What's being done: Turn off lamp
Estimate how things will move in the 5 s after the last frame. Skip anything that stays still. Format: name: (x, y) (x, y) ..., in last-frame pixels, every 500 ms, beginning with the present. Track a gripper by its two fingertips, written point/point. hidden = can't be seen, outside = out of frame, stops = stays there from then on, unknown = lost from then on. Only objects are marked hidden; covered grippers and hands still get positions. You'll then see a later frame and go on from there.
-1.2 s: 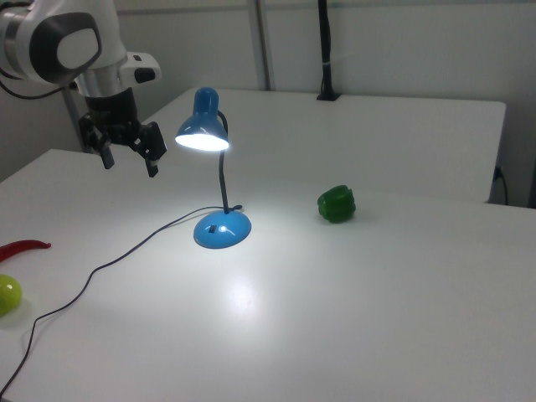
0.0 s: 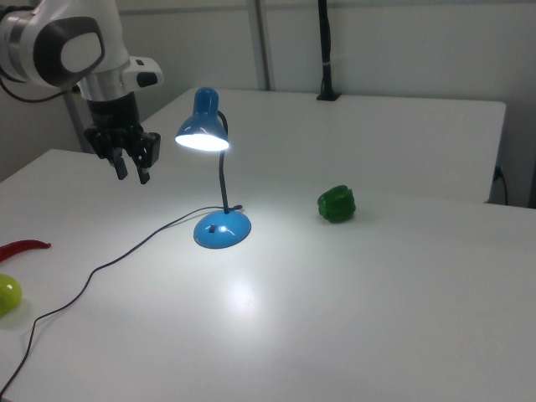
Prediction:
gripper: (147, 181)/(126, 177) (139, 183)/(135, 182) (138, 187)/(138, 187) (144, 199)/(144, 199) (155, 206)/(154, 206) (168, 205)/(167, 205) (183, 209)/(182, 209) (195, 215)/(195, 214) (206, 218)/(205, 218) (211, 223)/(211, 223) (212, 227)/(211, 227)

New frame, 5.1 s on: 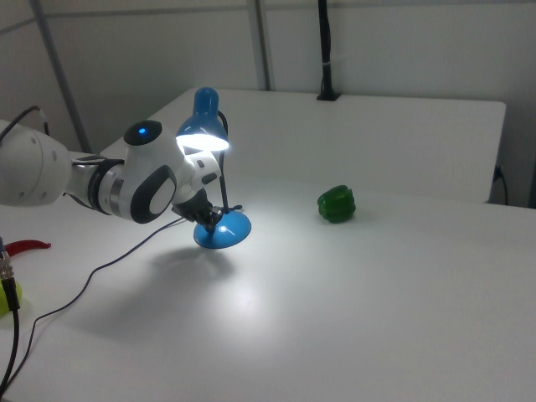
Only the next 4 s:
gripper: (212, 228)/(211, 228) (212, 230)/(211, 230) (212, 230)/(211, 230) (211, 233)/(211, 233) (206, 245)/(206, 245) (187, 253)/(184, 253) (182, 235)/(150, 231) (168, 201)/(131, 194) (164, 180)/(128, 172)

